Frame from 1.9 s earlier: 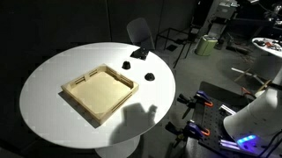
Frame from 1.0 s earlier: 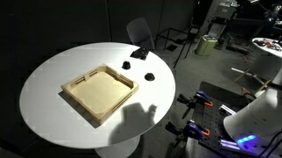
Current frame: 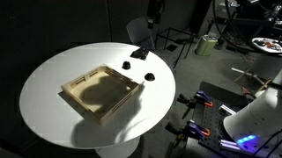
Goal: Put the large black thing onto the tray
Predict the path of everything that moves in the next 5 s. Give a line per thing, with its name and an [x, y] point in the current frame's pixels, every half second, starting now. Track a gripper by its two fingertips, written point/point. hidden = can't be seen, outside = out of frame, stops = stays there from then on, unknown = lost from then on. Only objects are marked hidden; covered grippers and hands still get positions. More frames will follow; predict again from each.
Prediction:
gripper: [157, 24]/[151, 29] [156, 24]/[150, 29] [154, 27]/[148, 32] [152, 40]/[145, 46] [156, 43]/[150, 48] [157, 42]/[152, 47] [157, 41]/[151, 46] [155, 45]/[150, 50] [153, 46]/[149, 52] [149, 47]/[146, 53] [146, 50]/[143, 55]

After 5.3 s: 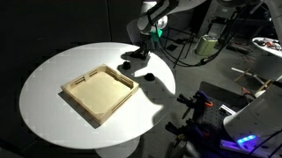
large black angled bracket: [141, 53] [141, 53] [140, 53] [140, 50] [137, 43] [137, 43] [133, 51] [130, 55] [130, 56] [126, 64] [116, 73]
gripper: [145, 50]/[142, 56] [145, 53]/[143, 58] [144, 55]/[144, 57] [144, 54]/[143, 55] [141, 47]/[141, 48] [142, 45]/[142, 46] [140, 55]/[140, 56] [138, 59]/[138, 60] [138, 60]/[138, 61] [133, 68]/[133, 68] [125, 76]/[125, 77]

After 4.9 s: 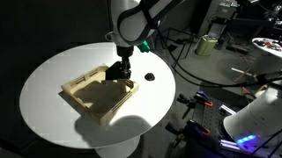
large black angled bracket: [118, 72] [113, 79] [111, 82] [109, 85] [107, 88] stops
gripper: [127, 74]/[127, 75] [123, 80]/[123, 81] [121, 85]/[121, 86] [122, 88]/[122, 88] [118, 86]/[119, 87] [115, 84]/[119, 89] [113, 79]/[119, 89] [111, 73]/[114, 84] [115, 70]/[111, 81] [118, 72]/[110, 81] [130, 63]/[119, 71]

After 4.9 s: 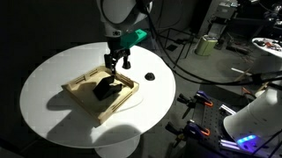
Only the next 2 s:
gripper: [126, 65]/[115, 74] [151, 53]/[141, 61] [158, 52]/[150, 61] [159, 49]/[152, 56] [158, 50]/[151, 57]

